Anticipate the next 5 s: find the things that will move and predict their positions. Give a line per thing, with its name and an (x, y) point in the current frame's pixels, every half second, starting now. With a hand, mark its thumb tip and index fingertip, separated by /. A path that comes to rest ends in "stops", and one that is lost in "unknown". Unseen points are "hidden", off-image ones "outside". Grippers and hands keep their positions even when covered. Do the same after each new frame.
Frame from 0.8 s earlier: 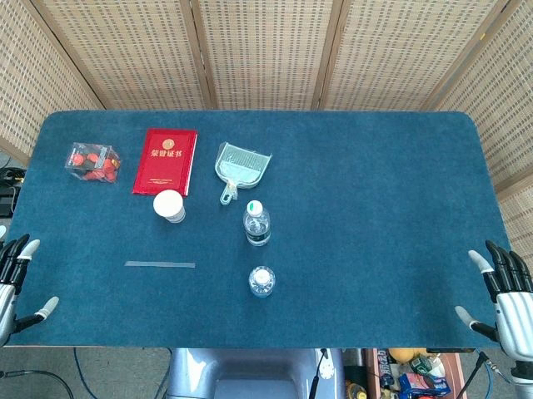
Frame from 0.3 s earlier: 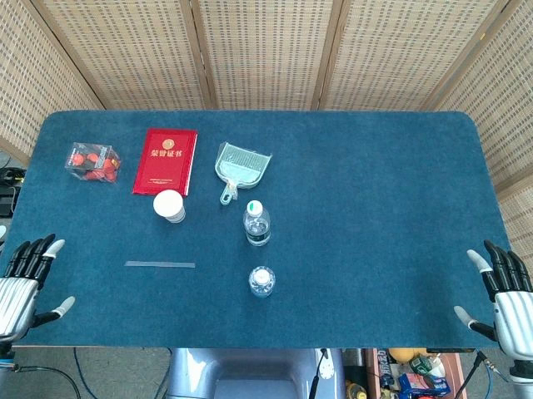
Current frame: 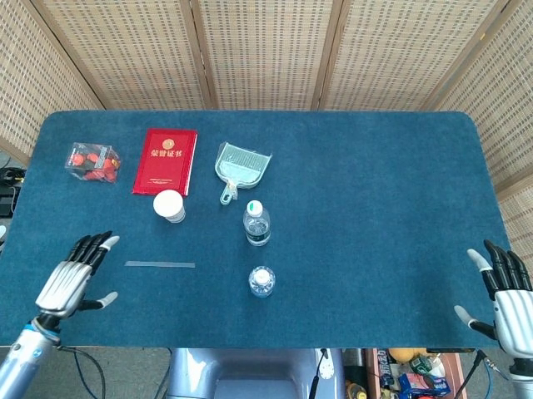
thin translucent straw: (160, 264) (160, 264) (160, 264) (160, 264) (159, 265) (161, 267) (167, 263) (154, 222) (153, 197) (164, 195) (168, 202)
left robot hand: (116, 294)/(118, 238) (163, 280)/(169, 254) (177, 271)/(182, 255) (183, 270)/(187, 259) (187, 270)/(188, 263) (188, 271)/(189, 266) (192, 268)/(194, 262) (163, 215)/(164, 210) (150, 184)/(149, 179) (161, 181)/(160, 177) (164, 189)/(162, 185)

